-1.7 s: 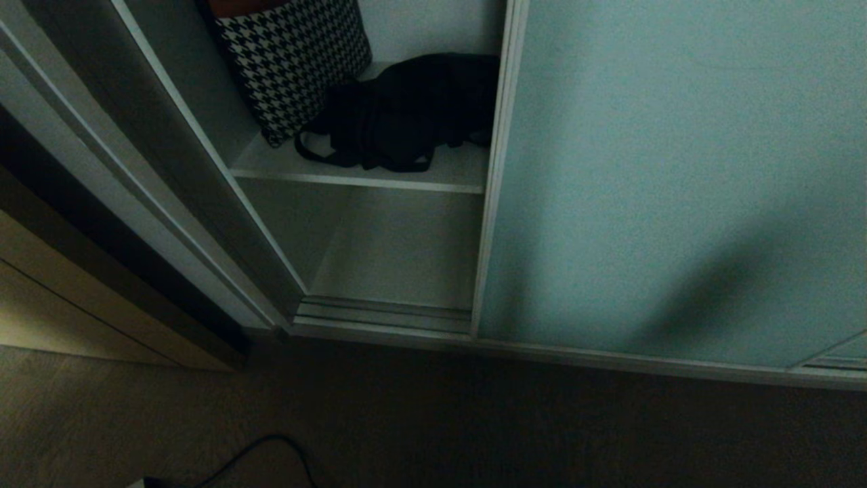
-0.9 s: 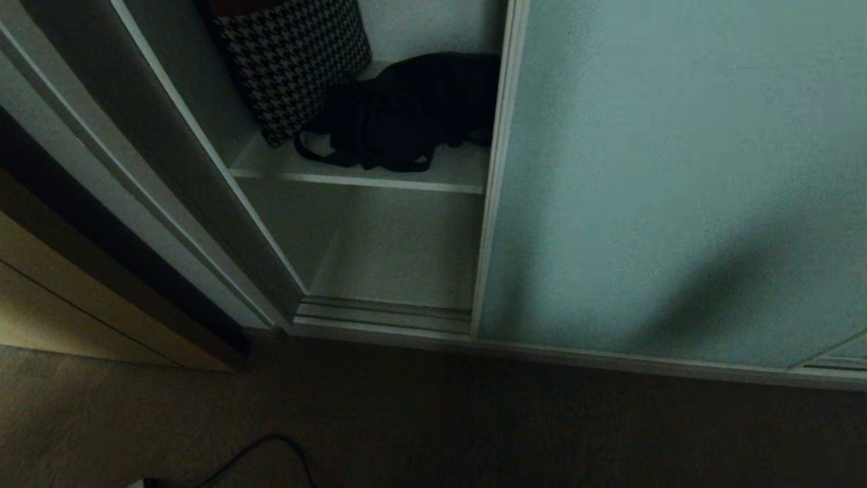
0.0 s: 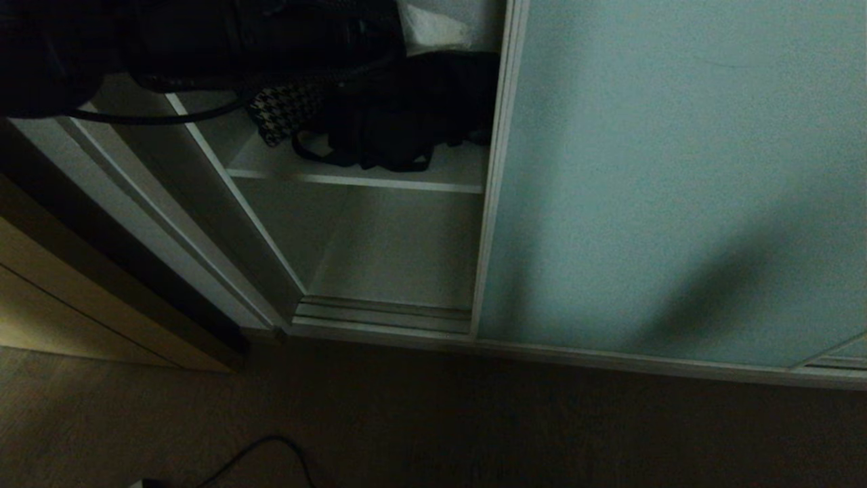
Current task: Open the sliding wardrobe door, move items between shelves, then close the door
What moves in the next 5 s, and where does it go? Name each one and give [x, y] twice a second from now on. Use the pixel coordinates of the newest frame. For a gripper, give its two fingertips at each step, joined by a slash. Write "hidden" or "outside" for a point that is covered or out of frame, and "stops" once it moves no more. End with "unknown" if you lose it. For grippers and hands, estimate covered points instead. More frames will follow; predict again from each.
frosted glass sliding wardrobe door: [677, 180] [677, 180] [679, 181] [686, 182] [687, 182] [650, 177] [592, 168] [501, 154] [511, 156] [524, 158] [496, 153]
black gripper with white fingertips: [470, 37]/[461, 30] [507, 94]/[495, 93] [525, 113]/[512, 112] [549, 123]/[532, 122] [558, 128]/[538, 126] [468, 93]/[451, 93] [382, 58]/[367, 58] [320, 26]/[311, 19] [320, 4]/[306, 0] [341, 4]/[328, 0] [275, 0]/[263, 0]

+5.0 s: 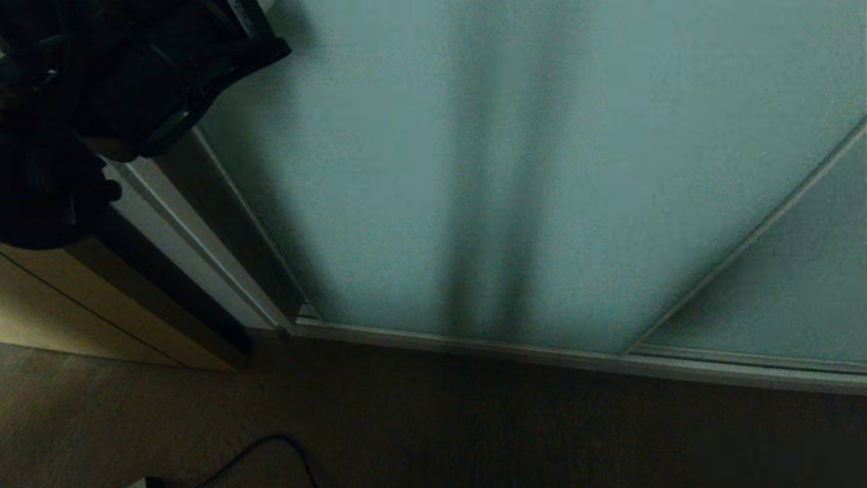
frosted glass sliding wardrobe door: [496, 153] [472, 149] [486, 152] [502, 154] [519, 157] stops
black gripper with white fingertips: [275, 0]/[263, 0] [227, 0]/[213, 0] [183, 1]/[169, 0] [139, 2]/[126, 0] [95, 3]/[83, 0] [121, 1]/[108, 0] [146, 0]/[134, 0] [146, 6]/[135, 2] [166, 11]/[154, 5] [168, 9]/[155, 5] [156, 4]/[144, 2]

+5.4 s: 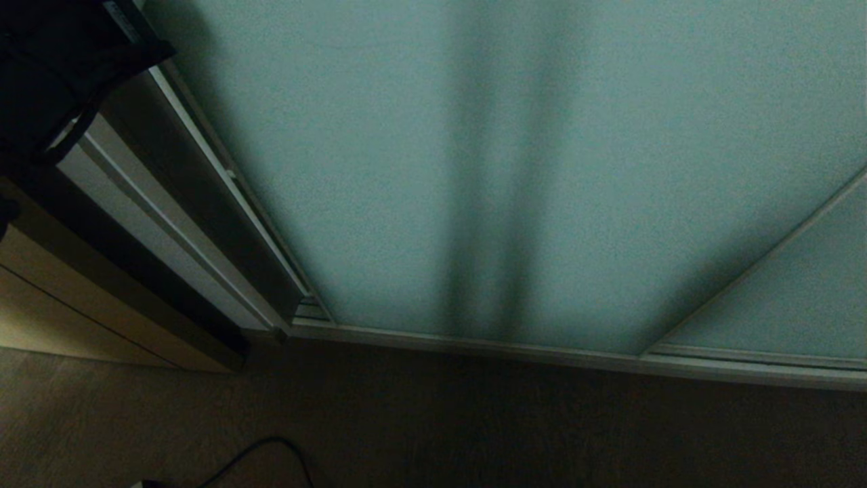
frosted glass sliding wardrobe door: [515, 157] [493, 153] [471, 149] [458, 147] [455, 146] [455, 146] [455, 146] [455, 146] [455, 146] [455, 146] [470, 149]
black gripper with white fingertips: [146, 0]/[134, 0] [108, 0]/[96, 0] [70, 0]/[57, 0] [31, 138]/[23, 130] outside outside outside outside outside outside outside

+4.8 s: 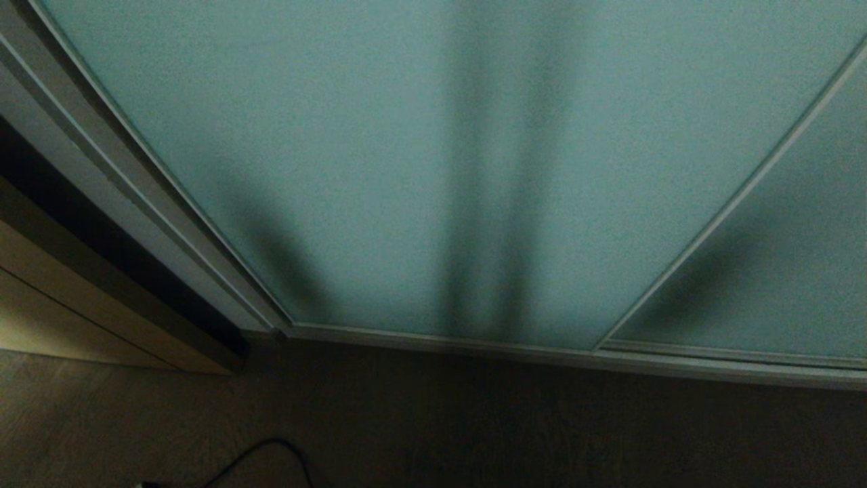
frosted glass sliding wardrobe door: [455, 146] [491, 152] stops

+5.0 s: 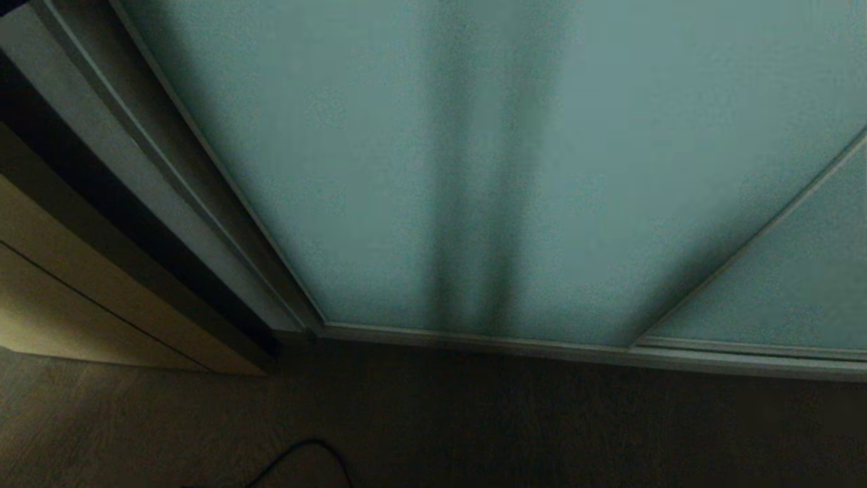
frosted glass sliding wardrobe door: [497, 152] [497, 152] [497, 152] [501, 152] [505, 153] [524, 156] [553, 160] [574, 164] [589, 166] [599, 168] [601, 168]

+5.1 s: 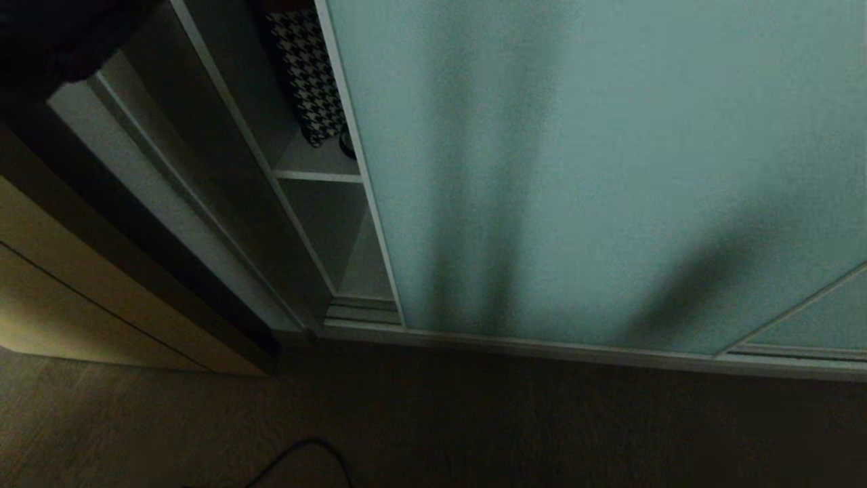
frosted glass sliding wardrobe door: [601, 168] [601, 168] [612, 170] [640, 174] [677, 181] [709, 190] [736, 205] [755, 224] [768, 237] [777, 249] [782, 258]
black gripper with white fingertips: outside [306, 0]/[293, 0] [341, 0]/[328, 0] [413, 3]/[400, 2] [481, 9]/[470, 5] outside [165, 27]/[152, 20] outside outside outside outside

